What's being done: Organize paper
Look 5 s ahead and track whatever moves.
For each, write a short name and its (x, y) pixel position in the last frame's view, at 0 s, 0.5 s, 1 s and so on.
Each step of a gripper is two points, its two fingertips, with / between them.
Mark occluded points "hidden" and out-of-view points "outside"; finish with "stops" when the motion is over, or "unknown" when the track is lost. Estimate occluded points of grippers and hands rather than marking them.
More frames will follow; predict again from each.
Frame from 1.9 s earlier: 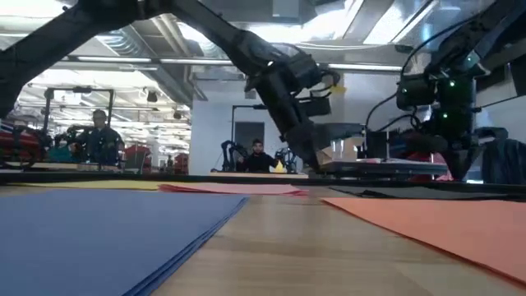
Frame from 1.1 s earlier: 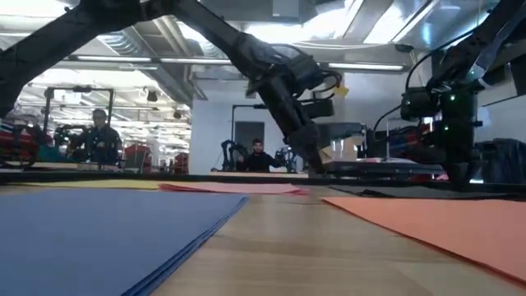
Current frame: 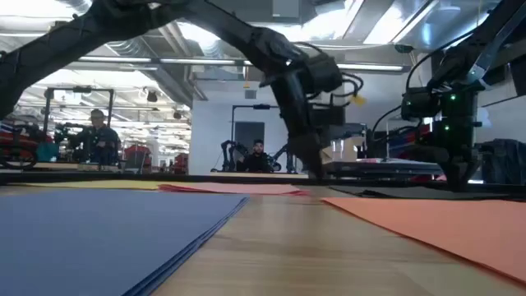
left gripper: (321, 180)/(318, 178) (328, 186)/(334, 183) (334, 190)/(336, 183) (337, 193)/(337, 184) (339, 193)/(339, 184) (343, 191)/(339, 178) (339, 178)/(337, 168) (330, 180)/(329, 171) (366, 113)/(362, 108) (328, 76)/(325, 72) (307, 75)/(305, 71)
right gripper: (455, 191)/(459, 191) (451, 191)/(455, 191) (449, 191)/(453, 191) (448, 191)/(452, 191) (446, 190)/(450, 190) (442, 188)/(446, 188) (441, 189)/(445, 189) (423, 173)/(427, 173) (401, 146)/(404, 148) (400, 150)/(403, 153) (393, 176)/(396, 179)

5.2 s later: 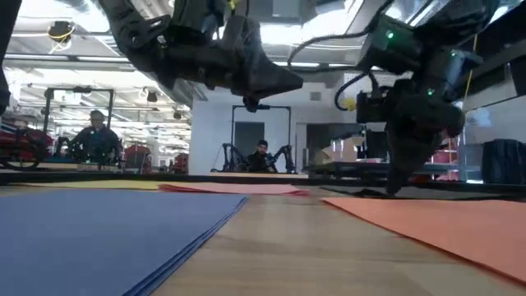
left gripper: (303, 84)/(302, 80) (304, 83)/(302, 79) (304, 83)/(302, 79) (302, 88)/(300, 84) (294, 111)/(293, 107) (281, 131)/(282, 126) (280, 133)/(282, 128) (281, 133)/(282, 128) (281, 133)/(282, 128) (304, 122)/(305, 118) (312, 157)/(311, 151)
right gripper: (388, 192)/(391, 195) (382, 197)/(386, 198) (381, 196)/(385, 198) (377, 196)/(382, 197) (370, 189)/(374, 191) (350, 164)/(353, 166) (349, 169)/(352, 171) (352, 179)/(355, 181) (354, 190)/(358, 191) (369, 175)/(373, 176) (406, 178)/(410, 178)

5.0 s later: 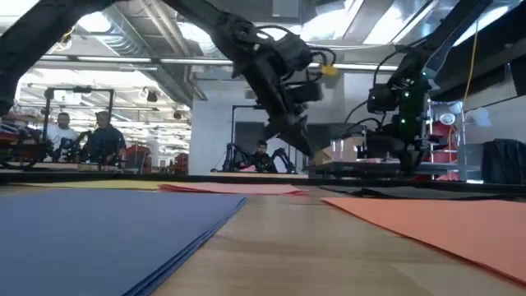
left gripper: (312, 157)/(311, 151) (319, 169)/(318, 161) (327, 181)/(325, 171) (334, 192)/(331, 181) (334, 193)/(332, 181) (334, 193)/(332, 181) (334, 193)/(332, 181) (335, 193)/(333, 181) (337, 193)/(334, 181) stops
right gripper: (406, 178)/(410, 178) (410, 181)/(414, 181) (414, 184)/(418, 184) (418, 187)/(422, 187) (419, 184)/(424, 184) (423, 184)/(428, 184) (446, 186)/(451, 184) (451, 191)/(459, 188) stops

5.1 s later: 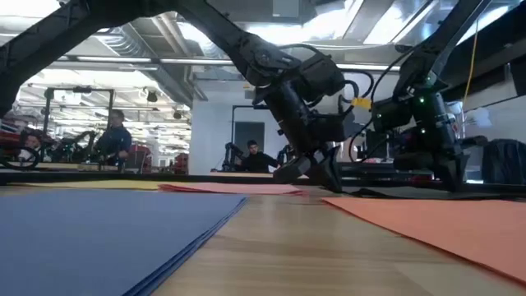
left gripper: (340, 193)/(338, 181) (340, 193)/(338, 181) (341, 193)/(338, 182) (339, 189)/(337, 178) (337, 167)/(334, 155) (344, 94)/(344, 87) (326, 105)/(327, 100) (296, 74)/(295, 70) (254, 81)/(253, 77) (250, 86)/(249, 81) (249, 87)/(248, 82)
right gripper: (452, 192)/(460, 189) (452, 192)/(460, 189) (452, 192)/(460, 189) (452, 192)/(460, 189) (452, 192)/(460, 189) (445, 179)/(450, 177) (409, 166)/(413, 165) (363, 155)/(366, 157) (332, 175)/(335, 177) (316, 193)/(320, 195) (320, 194)/(324, 196)

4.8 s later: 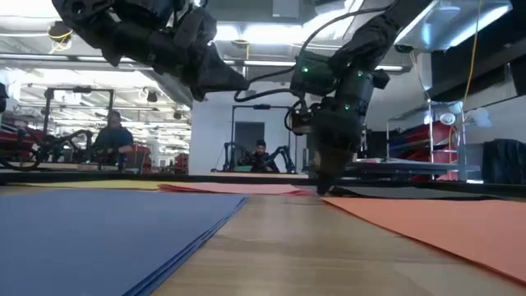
left gripper: (249, 87)/(248, 82) (249, 87)/(248, 82) (249, 86)/(248, 81) (250, 81)/(249, 76) (251, 76)/(249, 71) (245, 47)/(243, 43) (194, 45)/(193, 41) (153, 59)/(151, 55) (143, 64)/(141, 60) (139, 67)/(137, 63) (141, 72)/(139, 68)
right gripper: (318, 194)/(322, 196) (322, 194)/(326, 196) (325, 195)/(329, 197) (322, 183)/(326, 185) (319, 172)/(322, 174) (322, 141)/(324, 144) (334, 96)/(337, 100) (361, 62)/(363, 66) (385, 61)/(387, 65) (407, 68)/(409, 72) (409, 74)/(410, 78)

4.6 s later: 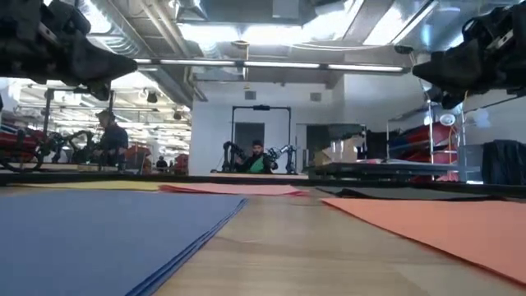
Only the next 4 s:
left gripper: (138, 67)/(136, 63) (142, 73)/(140, 69) (145, 79)/(144, 75) stops
right gripper: (412, 69)/(413, 73) (408, 75)/(410, 79) (404, 81)/(406, 86) stops

